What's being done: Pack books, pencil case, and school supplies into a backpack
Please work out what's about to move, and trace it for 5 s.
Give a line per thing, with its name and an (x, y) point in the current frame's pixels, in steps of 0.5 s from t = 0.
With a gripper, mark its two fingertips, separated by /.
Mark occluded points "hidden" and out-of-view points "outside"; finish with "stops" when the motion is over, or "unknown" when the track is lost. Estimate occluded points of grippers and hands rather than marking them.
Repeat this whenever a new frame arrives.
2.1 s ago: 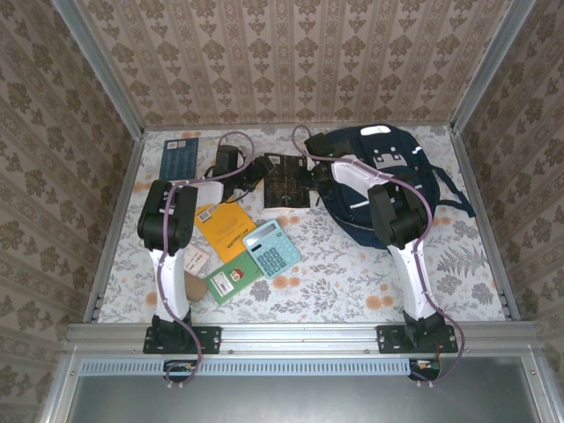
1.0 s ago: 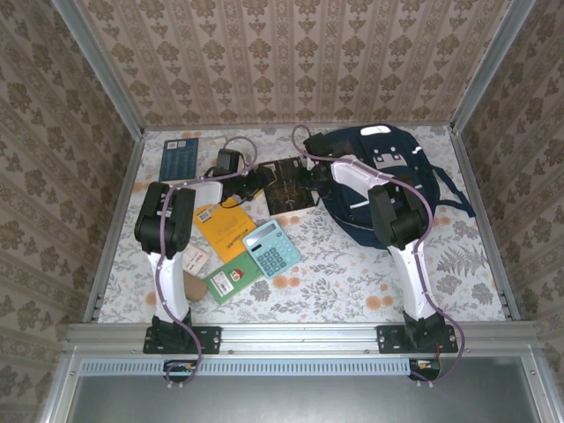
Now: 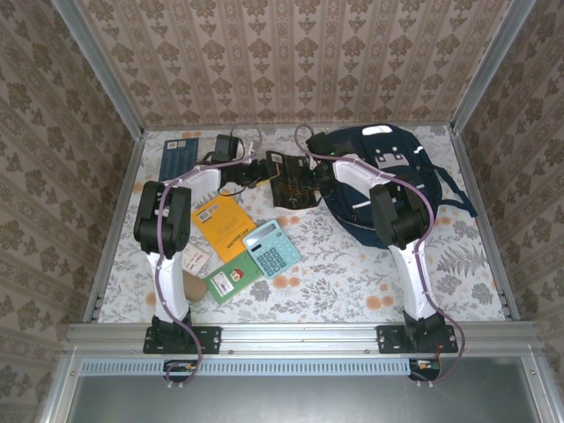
black book: (293, 180) (293, 182) (297, 181) (287, 182) (286, 174) (285, 167) (285, 162) (300, 165) (329, 169) (404, 191) (405, 200)
left gripper: (276, 168)/(271, 178) (276, 171)/(271, 181) (279, 165)/(274, 175) (290, 181)/(282, 187) (287, 175)/(281, 182) (285, 170)/(280, 177) (285, 166)/(281, 171) (293, 166)/(288, 173) (304, 163)/(297, 174) (338, 175)/(331, 181) (357, 167)/(348, 176)
right gripper: (302, 177)/(304, 182) (302, 177)/(304, 182) (303, 177)/(305, 182) (297, 177)/(300, 182) (299, 168)/(303, 177) (299, 161)/(308, 174) (295, 158)/(312, 176) (304, 160)/(315, 173) (336, 165)/(341, 172) (409, 203)/(412, 207) (409, 209)/(412, 213)

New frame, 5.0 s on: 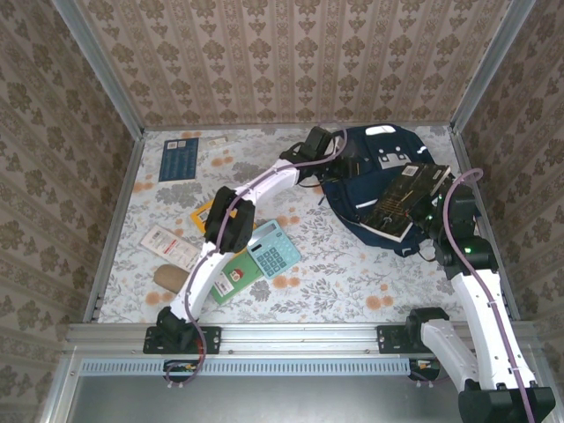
black book: (405, 200) (400, 202) (394, 203) (396, 207) (400, 212) (400, 217) (388, 209) (381, 210) (372, 201) (348, 182) hidden
navy backpack: (383, 185) (357, 188) (317, 191) (317, 191) (317, 191) (317, 191) (314, 182) (311, 184) (312, 181) stops
left gripper: (357, 167)/(348, 176) (329, 170)/(323, 176) (301, 177)/(296, 183) (324, 192)/(317, 199) (333, 213)/(326, 217) (338, 225)/(333, 228) (329, 189)/(325, 192) (328, 174)/(325, 177) (323, 155)/(322, 159) (327, 142)/(325, 145) (326, 140)/(324, 144)
right gripper: (409, 209)/(412, 213) (404, 208)/(407, 213) (400, 207)/(403, 211) (401, 210)/(404, 215) (404, 217)/(407, 221) (405, 222)/(407, 226) (398, 216)/(401, 220) (393, 214)/(396, 219) (385, 206)/(387, 211) (354, 183)/(356, 187) (334, 173)/(337, 177)

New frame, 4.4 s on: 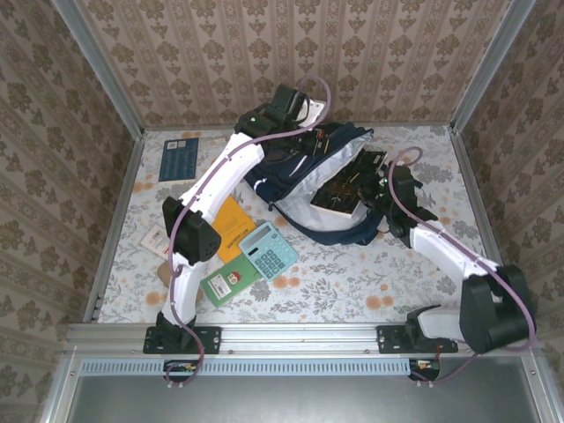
white stationery packet: (175, 249) (175, 249) (175, 249) (175, 249) (175, 249) (175, 249) (175, 249) (175, 249) (176, 249) (179, 245) (184, 238)
left gripper: (327, 142)/(325, 145) (326, 141)/(324, 144) (325, 139)/(323, 143) (328, 141)/(326, 145) (330, 145)/(328, 149) (304, 153)/(300, 159) (266, 177)/(260, 186) (229, 215)/(222, 226) (225, 226)/(216, 236) (228, 224)/(219, 234) (231, 217)/(222, 229)
right gripper: (358, 185)/(360, 189) (338, 175)/(341, 179) (318, 165)/(321, 169) (335, 166)/(340, 176) (352, 162)/(359, 177) (330, 176)/(337, 189) (294, 190)/(301, 199) (253, 203)/(258, 210) (239, 211)/(243, 217) (237, 209)/(240, 215) (238, 207)/(242, 213)

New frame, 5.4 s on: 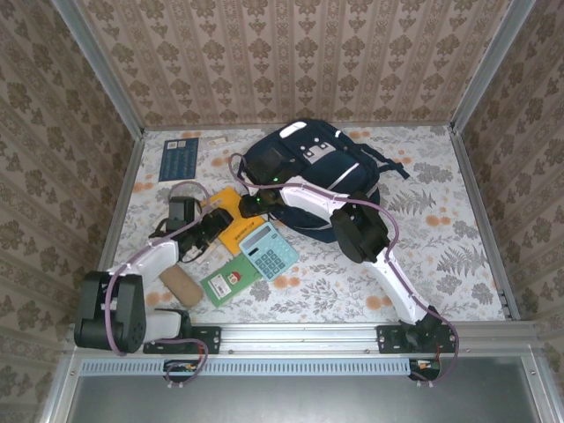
yellow book: (233, 220) (234, 216) (235, 210) (236, 204) (234, 204) (227, 204) (234, 185) (248, 173) (261, 171) (274, 169) (339, 189)
left gripper: (230, 214)/(221, 226) (228, 211)/(220, 223) (227, 202)/(221, 216) (227, 195)/(223, 210) (232, 197)/(226, 211) (232, 206)/(227, 215) (234, 191)/(231, 197) (243, 177)/(239, 184) (253, 172)/(249, 179) (263, 167)/(258, 174) (304, 182)/(298, 189)
right gripper: (240, 204)/(243, 211) (241, 204)/(245, 210) (243, 202)/(246, 208) (244, 201)/(247, 207) (242, 201)/(245, 207) (237, 200)/(241, 206) (252, 174)/(261, 186) (269, 159)/(281, 174) (281, 160)/(290, 173) (292, 160)/(300, 172) (349, 185)/(355, 193)

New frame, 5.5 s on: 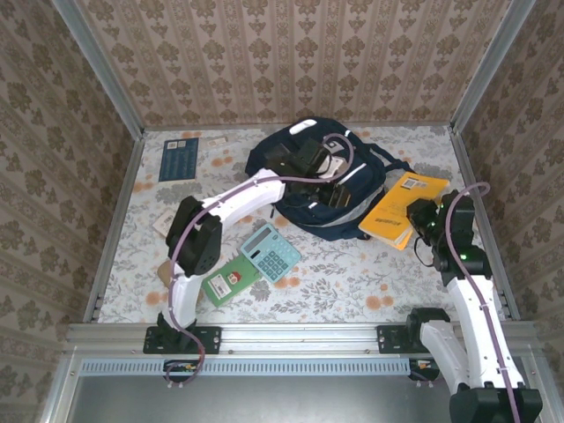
navy backpack: (317, 176) (317, 176) (316, 176) (310, 176) (305, 175) (302, 176) stops
yellow book: (404, 210) (399, 209) (392, 208) (378, 204) (364, 199) (348, 191) (328, 176) hidden hidden hidden hidden
left gripper: (346, 197)/(337, 204) (348, 200)/(342, 205) (348, 198)/(344, 202) (342, 177)/(338, 181) (335, 157)/(332, 161) (332, 146)/(330, 150) (337, 150)/(335, 153) (337, 151)/(335, 154) (335, 151)/(333, 154) (292, 151)/(288, 157) (249, 151)/(243, 159)
right gripper: (407, 210)/(410, 215) (404, 208)/(407, 214) (399, 206)/(402, 211) (386, 200)/(388, 205) (372, 194)/(375, 199) (356, 186)/(358, 191) (335, 173)/(338, 179) (335, 167)/(339, 175) (339, 161)/(345, 174) (329, 164)/(336, 177) (319, 166)/(327, 179)

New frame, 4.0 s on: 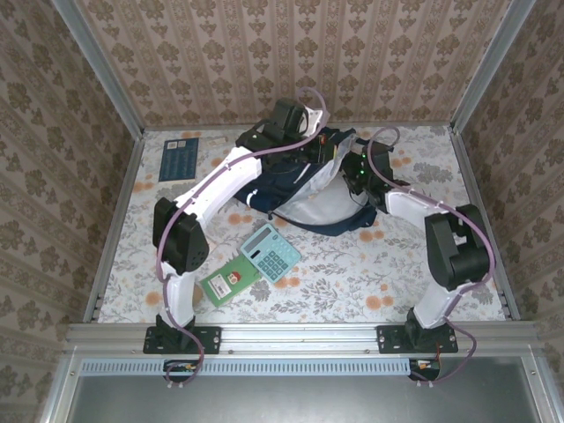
dark blue book: (179, 160) (179, 160) (179, 160) (179, 160) (182, 168) (185, 177) (195, 190) (207, 202) stops
left gripper: (335, 151)/(333, 154) (292, 151)/(288, 157) (249, 151)/(243, 159) (205, 151)/(198, 161) (205, 159)/(197, 173) (204, 166)/(195, 184) (211, 179)/(201, 201) (212, 189)/(200, 214) (196, 188)/(184, 213) (200, 193)/(188, 218) (205, 198)/(191, 223)
right gripper: (339, 161)/(345, 174) (329, 164)/(336, 177) (319, 166)/(327, 179) (308, 168)/(318, 181) (302, 168)/(312, 181) (296, 168)/(306, 181) (278, 168)/(289, 180) (251, 173)/(261, 183) (239, 183)/(246, 190) (233, 192)/(239, 199) (227, 201)/(231, 207)

